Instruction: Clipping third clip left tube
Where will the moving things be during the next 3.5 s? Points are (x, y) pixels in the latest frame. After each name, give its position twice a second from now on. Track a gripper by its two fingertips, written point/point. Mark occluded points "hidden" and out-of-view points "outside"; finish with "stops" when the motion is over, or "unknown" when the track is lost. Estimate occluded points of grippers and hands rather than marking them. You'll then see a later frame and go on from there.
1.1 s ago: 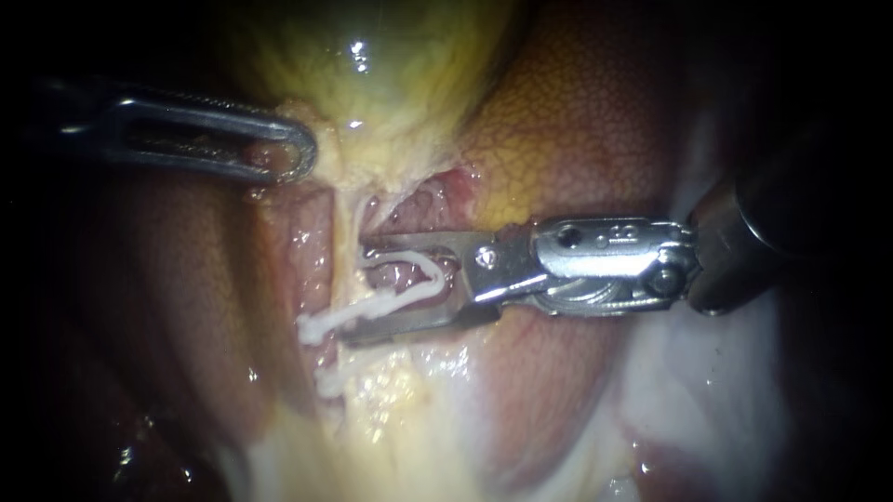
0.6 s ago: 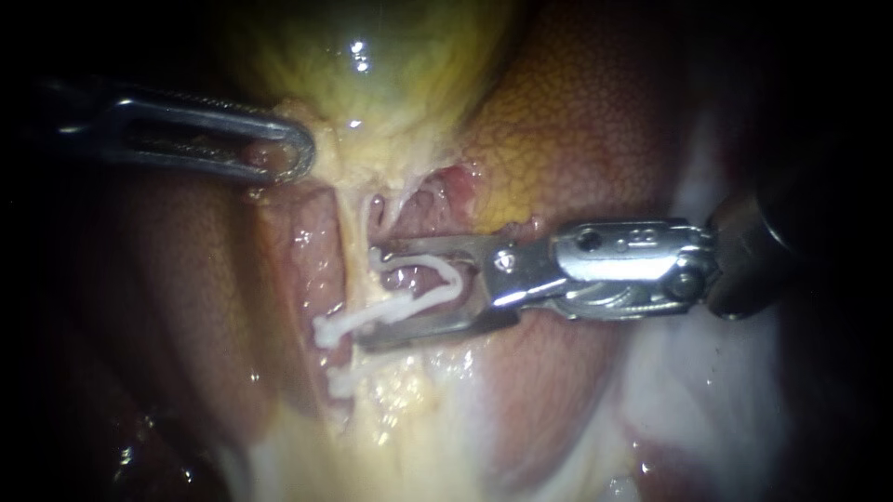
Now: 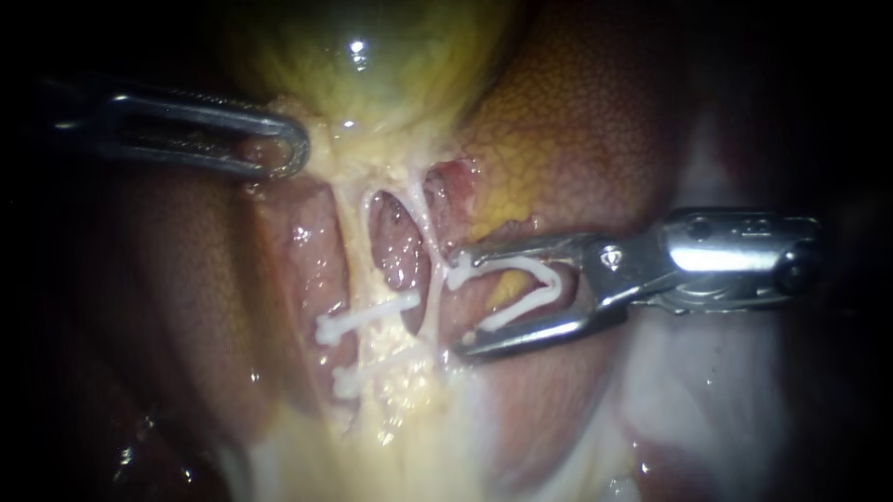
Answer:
white surgical clip: (504, 291) (463, 276) (433, 272) (416, 271) (389, 271) (359, 281) (337, 267) (328, 248)
right gripper: (455, 258)/(455, 351) (410, 240)/(420, 339) (383, 237)/(391, 325) (369, 238)/(375, 321) (341, 240)/(349, 324) (309, 254)/(321, 335) (282, 238)/(297, 320) (268, 219)/(284, 293)

